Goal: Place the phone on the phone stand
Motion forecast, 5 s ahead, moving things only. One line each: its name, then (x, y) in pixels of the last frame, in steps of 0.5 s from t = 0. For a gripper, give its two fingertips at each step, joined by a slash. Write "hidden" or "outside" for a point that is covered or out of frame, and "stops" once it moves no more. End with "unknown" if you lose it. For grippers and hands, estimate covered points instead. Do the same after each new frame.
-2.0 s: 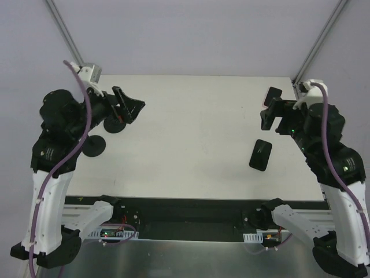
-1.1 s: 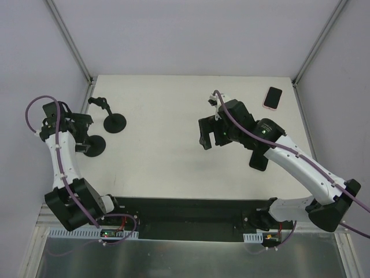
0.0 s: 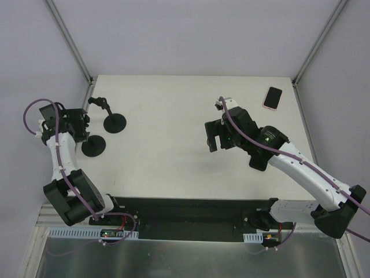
black phone stand: (89, 141) (88, 139) (107, 136) (155, 136) (172, 147) (179, 152) stops
black phone: (261, 155) (261, 155) (261, 155) (261, 155) (261, 155) (261, 155) (261, 155) (257, 154) (257, 153) (248, 147) (232, 135)
robot's left gripper: (88, 131)/(85, 113) (85, 124)/(84, 118) (98, 127)/(98, 125) (146, 127)/(148, 126) (180, 144)/(182, 145) (166, 132)/(179, 141) (153, 126)/(169, 134) (155, 126)/(169, 134) (157, 128)/(172, 136) (159, 129)/(174, 136) (169, 131)/(181, 140)
robot's right gripper: (208, 142)/(229, 135) (208, 142)/(229, 135) (204, 143)/(224, 136) (196, 145)/(216, 138) (205, 158)/(223, 155) (253, 137)/(270, 148) (259, 146)/(274, 158) (249, 149)/(267, 156) (250, 151)/(265, 156) (239, 150)/(253, 154) (227, 132)/(236, 137)

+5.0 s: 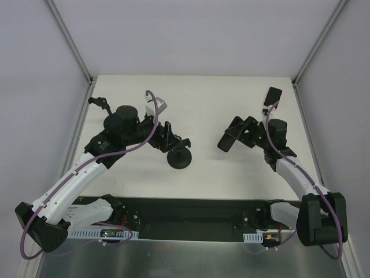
black phone: (231, 134) (218, 133) (217, 138) (221, 141) (219, 140) (217, 136) (216, 139) (211, 150) (204, 159) (199, 160) (187, 152)
robot's left gripper: (170, 132)/(182, 141) (193, 141)/(201, 149) (212, 142)/(214, 144) (215, 146)/(217, 148) (212, 145)/(214, 147) (211, 140)/(213, 141) (209, 142)/(210, 143) (204, 136)/(206, 139) (206, 146)/(207, 148) (204, 151)/(205, 153) (205, 153)/(205, 154)
robot's right gripper: (227, 131)/(235, 136) (213, 131)/(221, 131) (212, 137)/(222, 138) (215, 140)/(226, 142) (213, 143)/(228, 141) (213, 146)/(224, 141) (207, 155)/(208, 150) (204, 165)/(204, 164) (200, 174)/(200, 173) (197, 177)/(197, 176) (195, 178)/(195, 170)

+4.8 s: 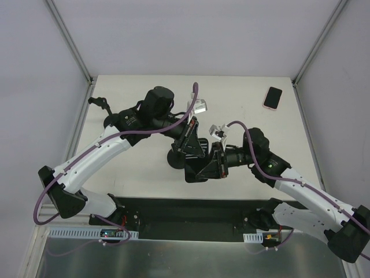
black phone: (197, 160) (168, 133) (159, 142) (160, 144) (177, 151) (190, 151) (196, 144) (196, 144) (194, 144) (192, 146) (185, 148)
robot's left gripper: (205, 154)/(206, 155) (171, 125)/(172, 126) (159, 133)/(161, 134) (161, 135)/(163, 137) (176, 141)/(178, 143) (200, 154)/(200, 157) (201, 139)/(201, 141) (201, 139)/(201, 141) (199, 141)/(199, 143) (197, 143)/(197, 146) (184, 143)/(185, 145)
robot's right gripper: (195, 176)/(195, 175) (199, 160)/(213, 151) (189, 147)/(196, 144) (185, 143)/(189, 141) (188, 143)/(189, 142) (187, 144)/(187, 144) (189, 144)/(189, 144) (191, 144)/(191, 144) (192, 144)/(192, 144) (190, 144)/(191, 144) (188, 144)/(188, 144)

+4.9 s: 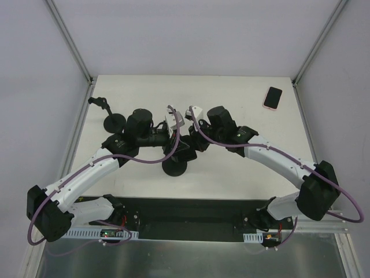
black phone stand: (176, 159) (179, 158) (170, 149) (172, 157) (176, 166) stops
black phone: (185, 149) (183, 144) (173, 137) (173, 149) (176, 159) (177, 159) (177, 159) (179, 158) (179, 157) hidden hidden
robot's left gripper: (186, 143)/(187, 145) (177, 140)/(179, 141) (169, 128)/(171, 129) (178, 148)/(179, 150) (183, 155)/(183, 158) (182, 153)/(183, 156) (184, 153)/(184, 156) (181, 149)/(186, 164) (129, 119)/(151, 129) (121, 120)/(144, 125) (124, 121)/(146, 126)
robot's right gripper: (188, 144)/(188, 144) (190, 145)/(190, 145) (180, 151)/(196, 145) (189, 163)/(199, 148) (178, 166)/(181, 157) (176, 164)/(179, 160) (179, 164)/(184, 161) (182, 168)/(193, 157) (167, 164)/(187, 153) (162, 152)/(186, 146) (165, 153)/(186, 149)

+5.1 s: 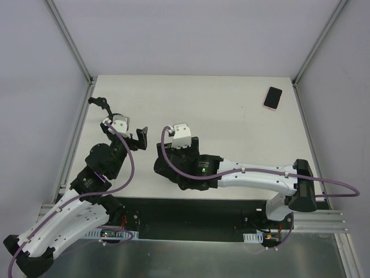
black phone stand: (177, 167) (177, 167) (189, 165) (234, 158) (269, 168) (272, 172) stops
black phone: hidden hidden hidden hidden (279, 156) (283, 161) stops
robot's left gripper: (124, 121)/(146, 126) (126, 122)/(148, 127) (127, 121)/(149, 127) (128, 122)/(150, 128) (129, 122)/(150, 128) (131, 122)/(152, 129) (131, 122)/(152, 129) stops
robot's right gripper: (165, 153)/(186, 149) (165, 153)/(184, 149) (176, 149)/(195, 147) (237, 138)/(257, 141) (266, 152)/(287, 152) (270, 157)/(291, 156) (268, 156)/(288, 157) (270, 154)/(296, 156) (275, 148)/(302, 151) (276, 149)/(298, 155) (274, 149)/(295, 152)

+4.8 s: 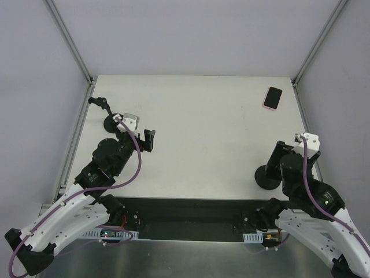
robot's left gripper: (133, 122)/(154, 130) (134, 123)/(154, 130) (134, 122)/(154, 130) (134, 123)/(155, 130) (133, 122)/(155, 130) (137, 123)/(158, 132) (145, 125)/(164, 136) (147, 126)/(166, 137) stops
robot's right gripper: (277, 148)/(298, 154) (269, 149)/(290, 149) (268, 149)/(292, 150) (273, 145)/(301, 146) (258, 79)/(286, 79) (272, 94)/(292, 101) (273, 90)/(293, 98) (302, 107)/(308, 111) (297, 110)/(297, 110) (282, 118)/(282, 118) (285, 109)/(285, 109)

